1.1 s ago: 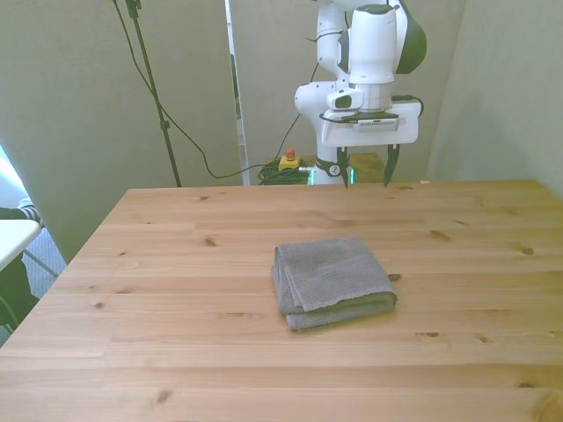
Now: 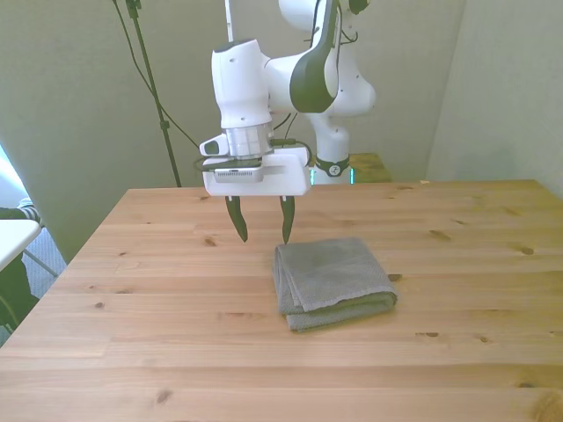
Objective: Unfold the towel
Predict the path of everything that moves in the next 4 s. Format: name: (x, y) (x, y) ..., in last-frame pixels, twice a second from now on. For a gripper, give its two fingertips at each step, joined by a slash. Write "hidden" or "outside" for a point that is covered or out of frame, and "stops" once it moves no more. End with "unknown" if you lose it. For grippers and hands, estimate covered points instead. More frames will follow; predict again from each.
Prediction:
gray towel: (331, 282) (331, 282) (331, 282) (332, 282) (332, 282) (336, 282) (347, 281) (364, 277) (376, 274)
gripper: (248, 236)/(285, 238) (262, 252)/(299, 251) (273, 254)/(310, 251) (282, 254)/(303, 252) (291, 252)/(297, 251) (313, 244)/(313, 244) (385, 228)/(385, 228) (421, 222)/(421, 222) (434, 223)/(434, 223)

